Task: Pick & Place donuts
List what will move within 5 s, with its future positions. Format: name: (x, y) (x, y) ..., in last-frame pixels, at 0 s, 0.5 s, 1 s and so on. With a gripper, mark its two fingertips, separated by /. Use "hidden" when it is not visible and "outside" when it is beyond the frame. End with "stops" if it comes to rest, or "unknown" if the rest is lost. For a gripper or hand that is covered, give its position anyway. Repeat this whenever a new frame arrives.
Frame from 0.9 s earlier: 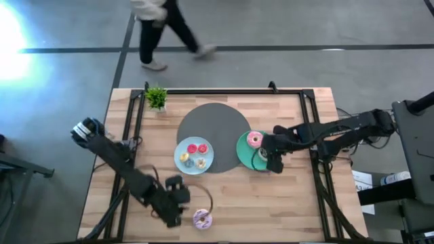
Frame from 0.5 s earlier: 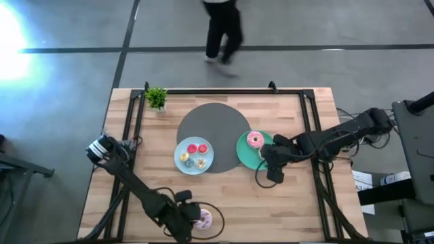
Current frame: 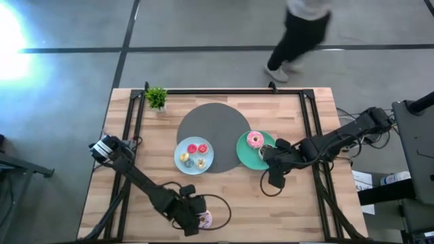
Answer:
purple frosted donut: (202, 219) (204, 220) (205, 218) (211, 208) (236, 166) (251, 153) (252, 154) (249, 154) stops
robot's left gripper: (200, 209)/(201, 215) (203, 211)/(204, 217) (203, 213)/(204, 218) (207, 207)/(207, 207) (236, 160)/(236, 160) (252, 145)/(252, 145) (246, 145)/(247, 150) (242, 154)/(242, 161) (215, 159)/(216, 165) (195, 154)/(192, 159) (177, 152)/(174, 156)
robot's right gripper: (267, 170)/(268, 162) (266, 169)/(268, 160) (266, 169)/(268, 160) (266, 170)/(268, 160) (275, 157)/(279, 147) (275, 155)/(280, 146) (276, 153)/(281, 144) (280, 156)/(285, 148) (283, 157)/(285, 151) (281, 146)/(283, 140) (285, 141)/(287, 135)

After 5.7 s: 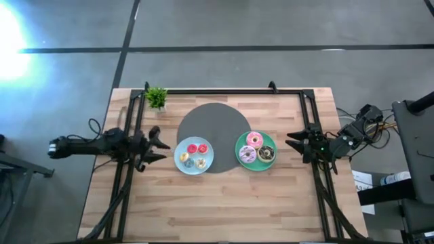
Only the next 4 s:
robot's left gripper: (170, 149)/(167, 156) (171, 138)/(171, 145) stops
robot's right gripper: (285, 141)/(287, 135) (285, 142)/(287, 135) (285, 142)/(287, 135) (282, 143)/(282, 136) (276, 151)/(274, 141) stops

